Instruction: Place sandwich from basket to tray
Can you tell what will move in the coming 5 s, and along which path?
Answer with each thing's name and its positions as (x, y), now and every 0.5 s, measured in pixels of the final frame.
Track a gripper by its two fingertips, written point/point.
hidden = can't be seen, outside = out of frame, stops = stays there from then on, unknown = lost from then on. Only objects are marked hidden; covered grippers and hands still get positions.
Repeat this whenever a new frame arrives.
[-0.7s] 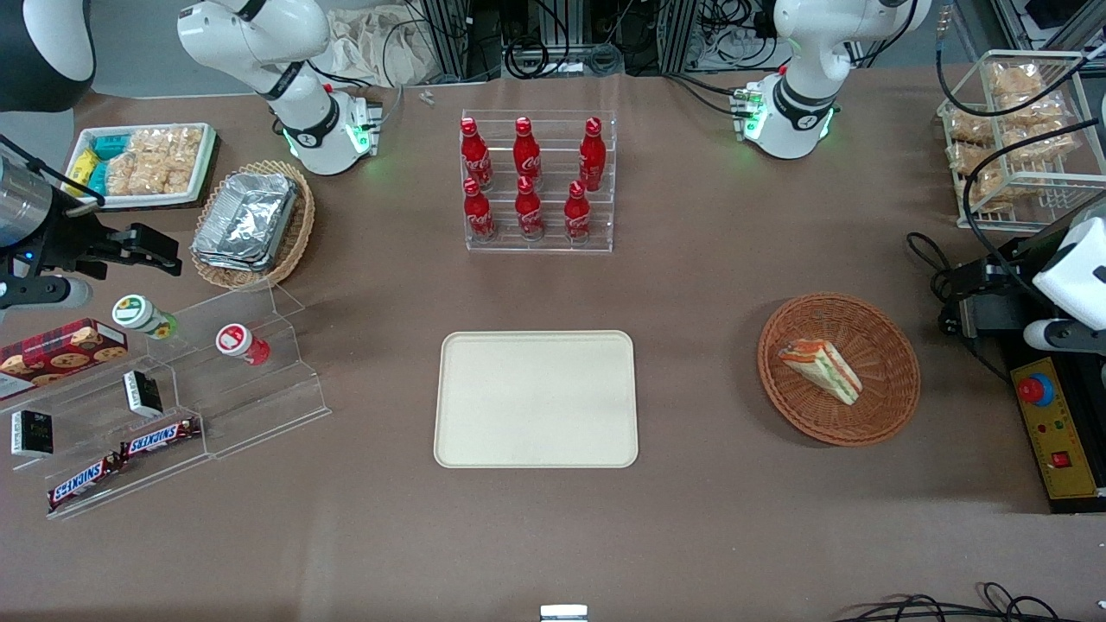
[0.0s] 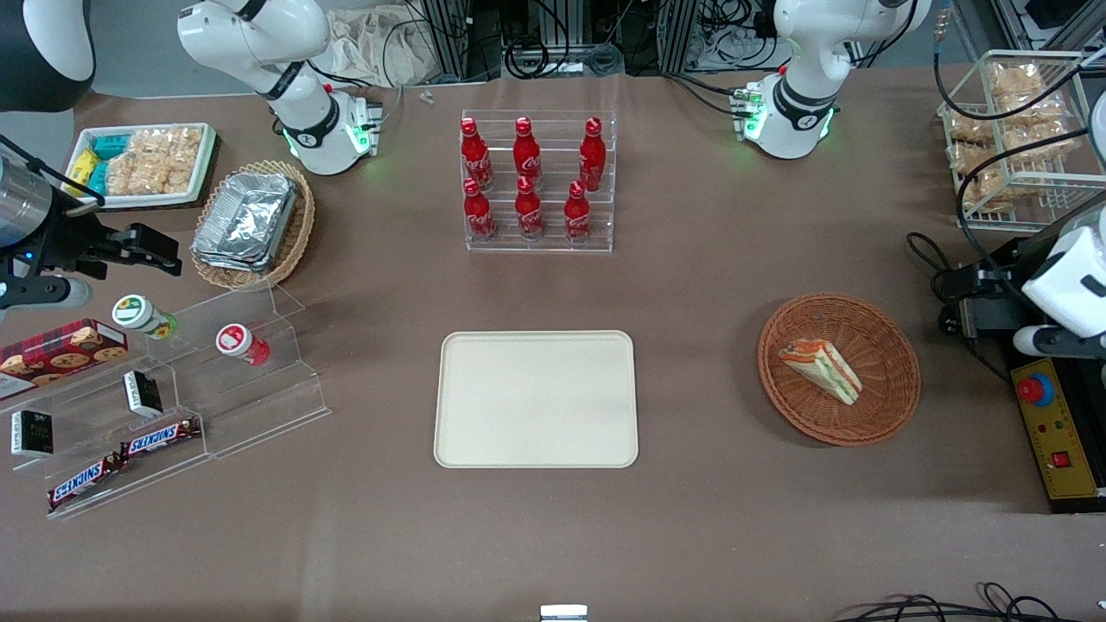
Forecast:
gripper: (948, 302)/(1024, 304) (906, 330)/(975, 329) (872, 342)/(932, 332) (848, 372)/(889, 342) (838, 387)/(869, 351) (835, 390)/(861, 353) (833, 383)/(850, 357) (830, 372)/(837, 362) (855, 345)/(862, 337) (837, 334)/(845, 329) (685, 350)/(694, 348)

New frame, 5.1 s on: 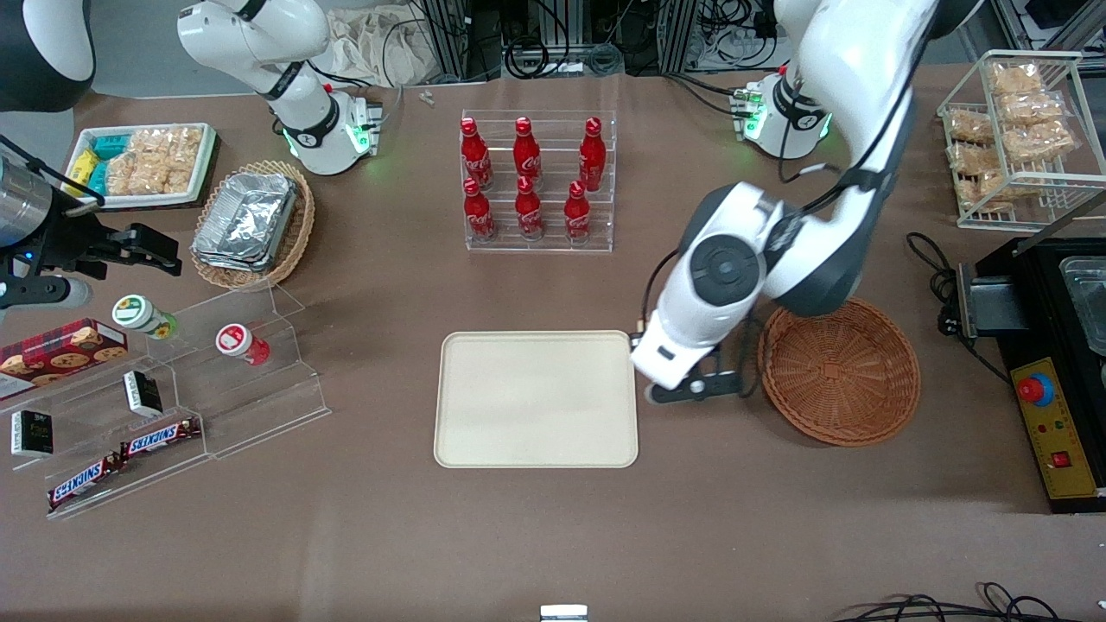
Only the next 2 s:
gripper: (661, 360)/(670, 359) (618, 398)/(626, 398) (604, 395)/(617, 396) (602, 382)/(648, 383) (702, 358)/(765, 360)

